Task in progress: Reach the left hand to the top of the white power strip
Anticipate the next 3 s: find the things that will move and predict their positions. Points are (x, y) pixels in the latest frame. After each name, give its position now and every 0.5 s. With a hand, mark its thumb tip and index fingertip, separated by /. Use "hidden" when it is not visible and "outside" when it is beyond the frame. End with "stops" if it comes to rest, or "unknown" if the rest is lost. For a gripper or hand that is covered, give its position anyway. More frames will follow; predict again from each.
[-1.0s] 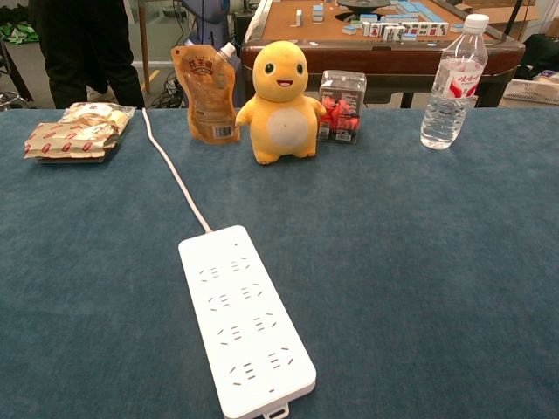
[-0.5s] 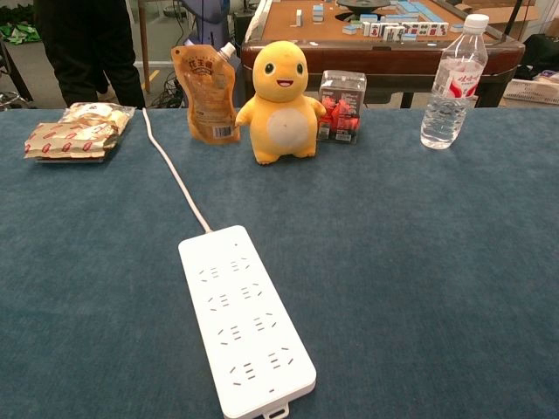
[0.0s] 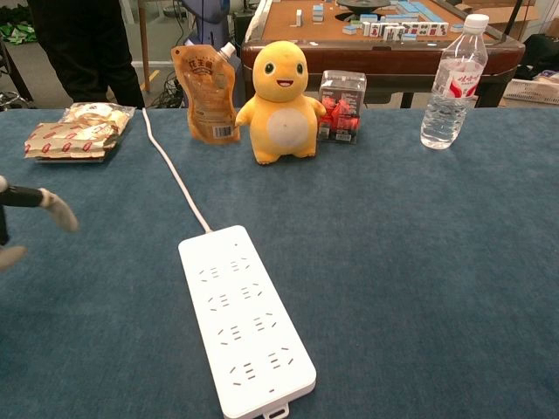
left robot hand: (24, 251)/(73, 228) (123, 250)/(166, 231) (157, 252)/(194, 236) (175, 254)/(209, 239) (178, 258)/(213, 245) (181, 261)/(217, 247) (182, 264)/(219, 248)

